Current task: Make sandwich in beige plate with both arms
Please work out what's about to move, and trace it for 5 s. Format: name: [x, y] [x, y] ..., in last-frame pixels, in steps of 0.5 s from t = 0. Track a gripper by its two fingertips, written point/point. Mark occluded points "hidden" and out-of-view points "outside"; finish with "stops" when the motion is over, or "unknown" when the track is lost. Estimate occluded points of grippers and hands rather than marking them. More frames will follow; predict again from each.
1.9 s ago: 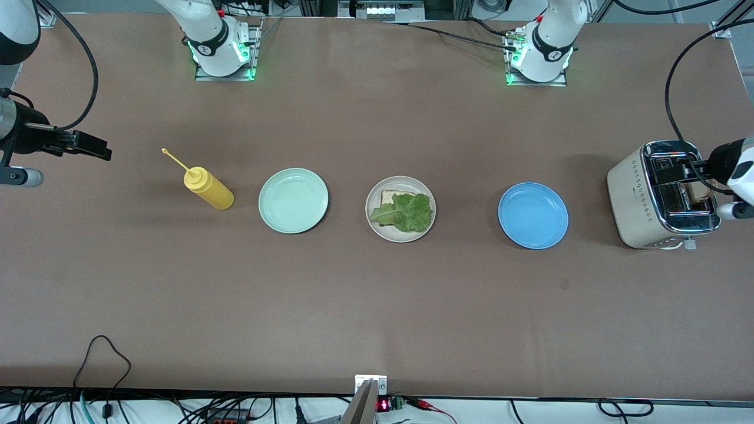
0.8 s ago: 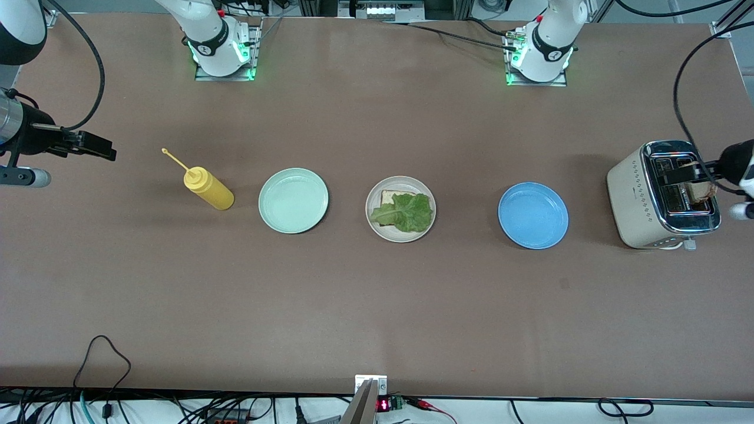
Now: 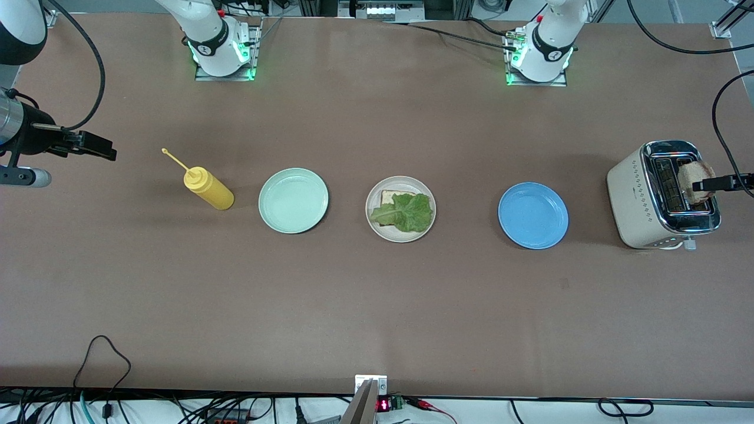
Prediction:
slice of bread: [687, 185] [687, 185] [687, 184] [687, 184] [713, 171] [692, 154] [585, 165] [479, 176] [414, 189] [403, 196] [393, 196]
robot's left gripper: [694, 187]/[726, 185] [692, 187]/[722, 185] [691, 186]/[713, 185] [697, 187]/[702, 187] [731, 168]/[736, 168] [710, 149]/[715, 151] [587, 157]/[590, 159] [480, 174]/[483, 176] [423, 187]/[426, 188] [414, 197]/[416, 197] [401, 195]/[404, 195]

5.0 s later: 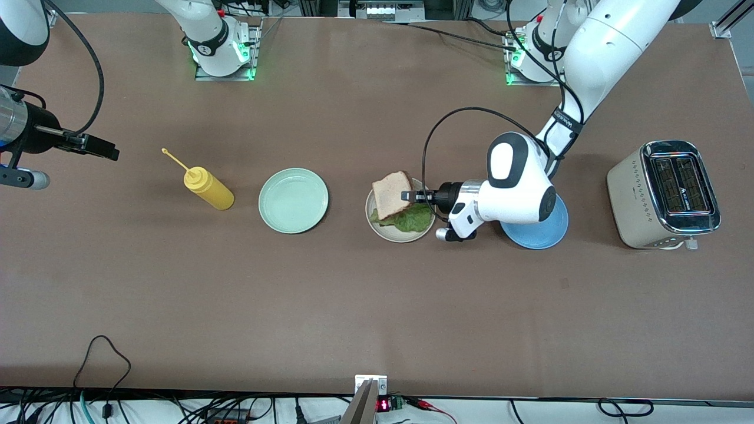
robot's left gripper: [402, 195]/[404, 195] [407, 200]/[410, 200] [409, 202]/[412, 202] [412, 203]/[414, 204] [409, 207]/[418, 209] [421, 216]/[440, 221] [467, 214]/[488, 221] [552, 216]/[582, 225] [615, 199]/[658, 206] [630, 161]/[675, 163] [630, 159]/[674, 160]

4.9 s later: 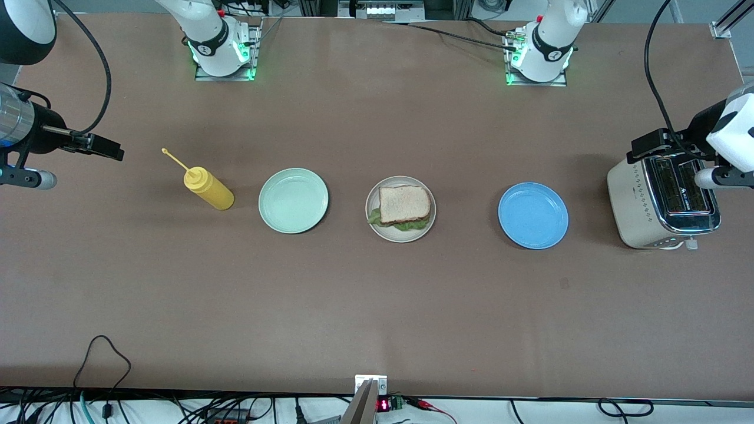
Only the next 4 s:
robot's left gripper: [630, 159]/[675, 160] [628, 160]/[672, 160] [627, 160]/[672, 161] [627, 163]/[670, 164] [624, 147]/[668, 148] [622, 139]/[666, 140] [621, 134]/[664, 135] stops

